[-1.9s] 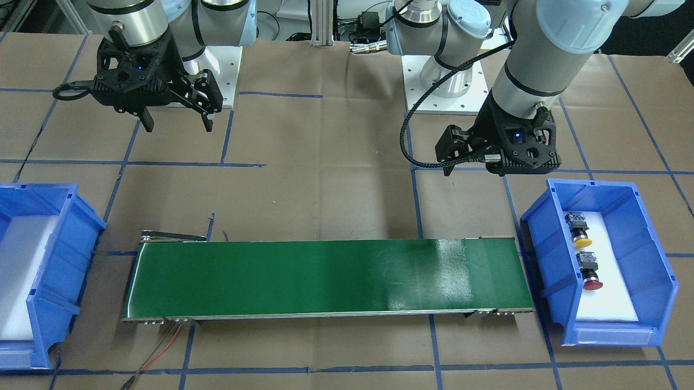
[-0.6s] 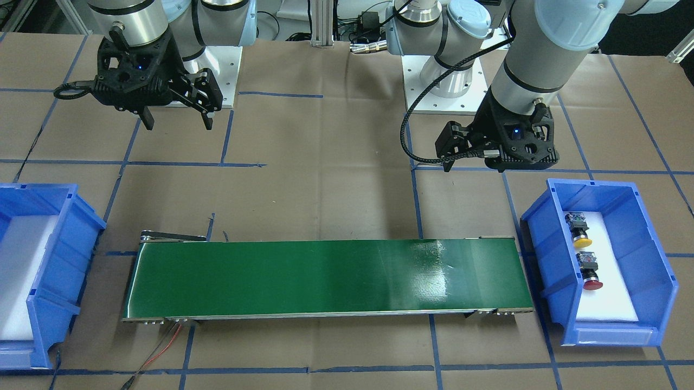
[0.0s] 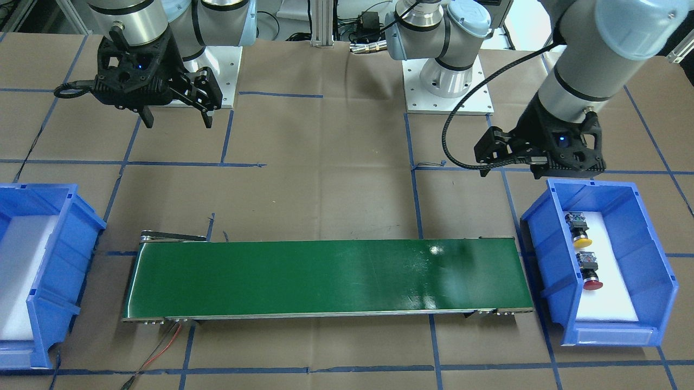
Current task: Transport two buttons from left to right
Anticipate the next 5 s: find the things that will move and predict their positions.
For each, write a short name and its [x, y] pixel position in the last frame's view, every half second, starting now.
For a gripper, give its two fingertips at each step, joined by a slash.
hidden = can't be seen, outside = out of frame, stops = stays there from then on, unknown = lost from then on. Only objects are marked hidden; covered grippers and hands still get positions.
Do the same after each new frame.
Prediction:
yellow push button: [579, 230] [579, 230] [579, 230] [579, 230] [579, 230] [579, 230] [579, 230] [585, 227] [598, 222] [610, 216] [618, 216]
robot's left gripper: [535, 176]/[486, 173] [614, 176]/[568, 171] [641, 179]/[598, 176] [638, 204]/[596, 202] [618, 222]/[579, 221] [605, 228]/[568, 228] [598, 235]/[563, 234] [596, 236]/[562, 236] [585, 237]/[571, 237] [607, 230]/[593, 230] [627, 224]/[613, 224]

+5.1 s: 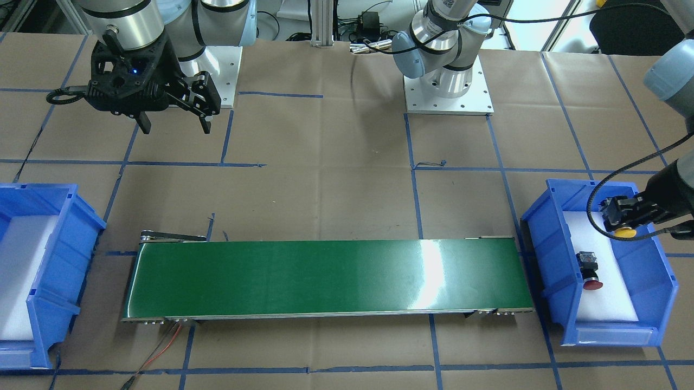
yellow push button: [620, 216] [574, 232] [527, 249] [481, 265] [467, 270] [457, 272] [447, 272] [436, 272] [425, 272] [414, 272] [403, 273]
robot's left gripper: [620, 229]/[606, 228] [554, 248]/[539, 248] [496, 269]/[481, 270] [481, 274]/[467, 275] [496, 278]/[467, 281] [524, 272]/[479, 277] [548, 244]/[499, 247] [610, 243]/[562, 242] [660, 237]/[615, 233] [649, 248]/[606, 245] [626, 260]/[586, 257]

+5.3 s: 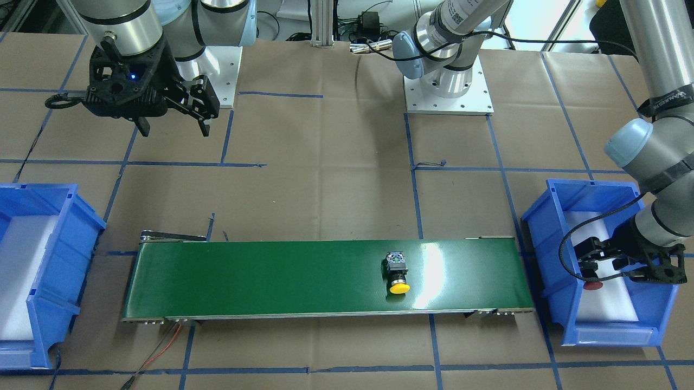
yellow push button: [397, 273] [386, 273] [375, 273] [365, 274] [354, 274] [343, 274] [332, 275] [320, 275] [309, 275] [297, 275] [287, 275]
red push button: [589, 271] [592, 271] [595, 271] [615, 268] [635, 255] [644, 245] [593, 253] [541, 261] [505, 268] [501, 273] [496, 275]
robot's left gripper: [613, 266]/[576, 263] [604, 269]/[568, 267] [598, 273]/[581, 272] [614, 273]/[597, 272] [651, 252]/[632, 250] [646, 249]/[626, 246] [582, 256]/[561, 253] [526, 253]/[507, 251] [510, 271]/[492, 268] [507, 274]/[489, 271] [513, 275]/[486, 272]

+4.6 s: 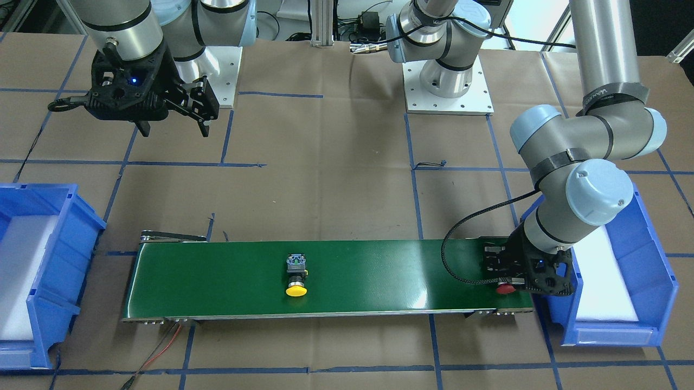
yellow push button: [296, 275] [285, 275] [275, 275] [265, 275] [254, 276] [243, 276] [232, 276] [221, 277] [211, 277] [163, 268] [103, 256]
red push button: [501, 273] [495, 275] [486, 276] [475, 276] [465, 276] [455, 276] [444, 276] [435, 277] [425, 277] [415, 277] [405, 277]
robot's left gripper: [507, 274]/[489, 272] [517, 276]/[485, 271] [541, 273]/[496, 268] [534, 223]/[483, 220] [508, 183]/[458, 181] [499, 166]/[451, 164] stops
robot's right gripper: [204, 133]/[151, 133] [204, 133]/[150, 133] [204, 135]/[150, 135] [198, 175]/[145, 175] [201, 237]/[148, 238] [209, 264]/[159, 265] [221, 266]/[173, 268] [230, 268]/[185, 270] [232, 272]/[189, 273] [217, 276]/[195, 276] [145, 259]/[122, 258]

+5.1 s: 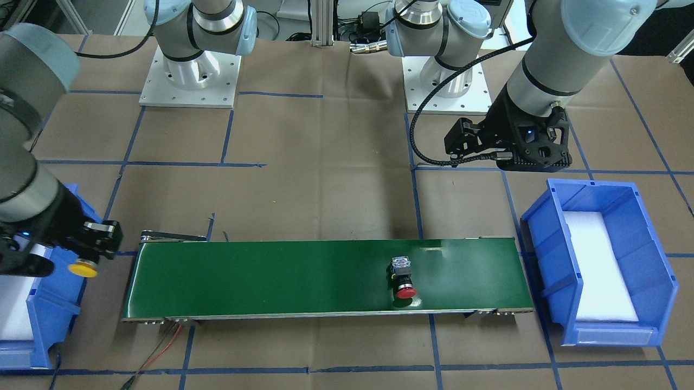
yellow push button: [88, 253] [7, 244] [22, 241] [36, 238] stops
red push button: [402, 277] [393, 278] [384, 278] [375, 278] [366, 278] [356, 278] [346, 278] [335, 279] [324, 280] [312, 280] [301, 280]
robot's right gripper: [111, 253]/[87, 252] outside [11, 242]/outside [49, 239]/[29, 241] [59, 235]/[36, 238] [51, 235]/[7, 239] outside [61, 214]/[5, 210] [178, 210]/[125, 205] [207, 209]/[155, 205] [206, 209]/[153, 206]

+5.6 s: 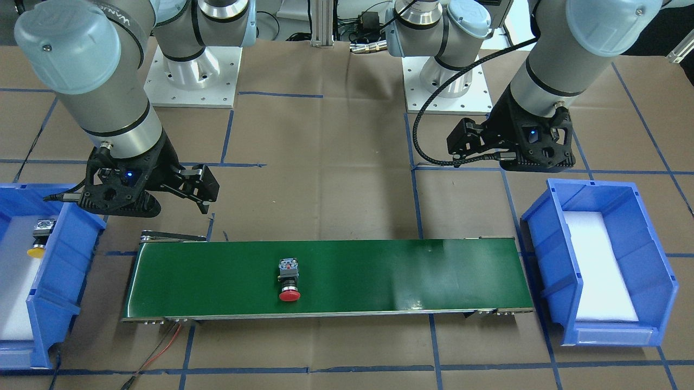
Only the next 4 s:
red push button: [288, 280] [277, 280] [266, 281] [254, 281] [242, 281] [230, 282] [197, 283] [166, 284] hidden
robot's right gripper: [204, 208]/[151, 205] [208, 212]/[156, 208] [216, 243]/[167, 240] [230, 269]/[183, 266] [245, 276]/[200, 273] [249, 271]/[206, 268] [234, 268]/[214, 267] [167, 270]/[144, 268] [20, 251]/outside

